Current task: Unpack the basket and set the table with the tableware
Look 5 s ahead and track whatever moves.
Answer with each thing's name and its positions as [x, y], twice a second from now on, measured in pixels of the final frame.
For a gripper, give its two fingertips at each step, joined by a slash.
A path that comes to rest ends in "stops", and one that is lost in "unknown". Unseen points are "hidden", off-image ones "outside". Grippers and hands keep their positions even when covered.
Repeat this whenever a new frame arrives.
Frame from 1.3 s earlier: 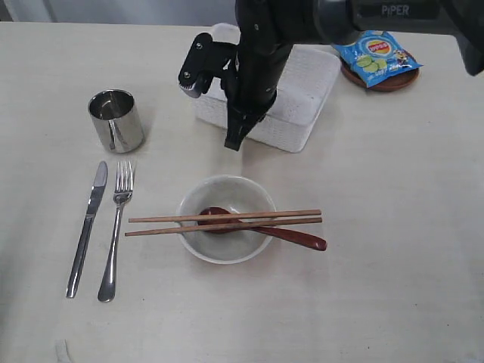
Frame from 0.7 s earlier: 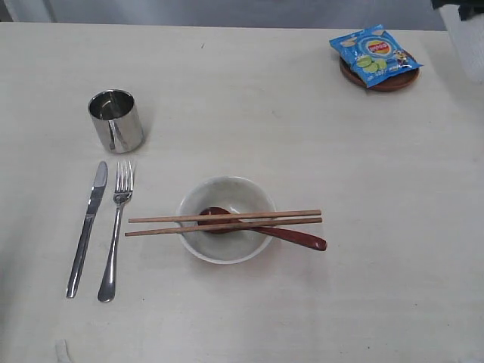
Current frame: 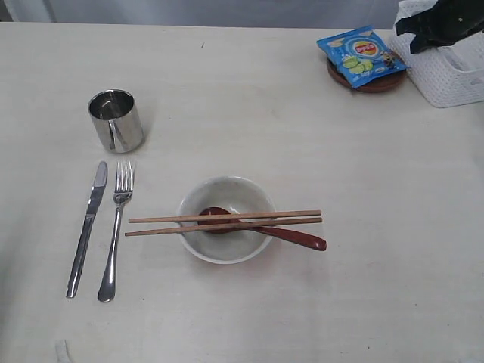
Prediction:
white plastic basket: [451, 54] [389, 66] [350, 82] [335, 97] [352, 104] [357, 107] [356, 108] stops
blue chip bag: [361, 57] [292, 66] [246, 74] [223, 79] stops
brown round plate: [367, 70] [298, 80] [251, 88] [226, 94] stops
robot's right gripper: [409, 51]/[410, 51] [341, 66]/[342, 66] [277, 90]/[278, 90] [294, 82]/[295, 82] [308, 101]/[309, 101] [301, 106]/[303, 106] [283, 107]/[313, 109] [279, 77]/[309, 79] [287, 76]/[317, 76] [277, 84]/[306, 85] outside

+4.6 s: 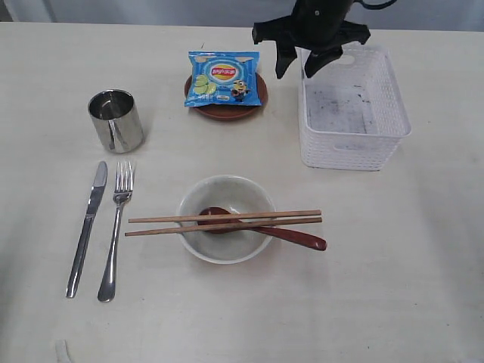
robot's right gripper: [277, 75]/[307, 74] outside [363, 3]/[363, 3] [397, 48]/[397, 48] outside outside outside outside stops

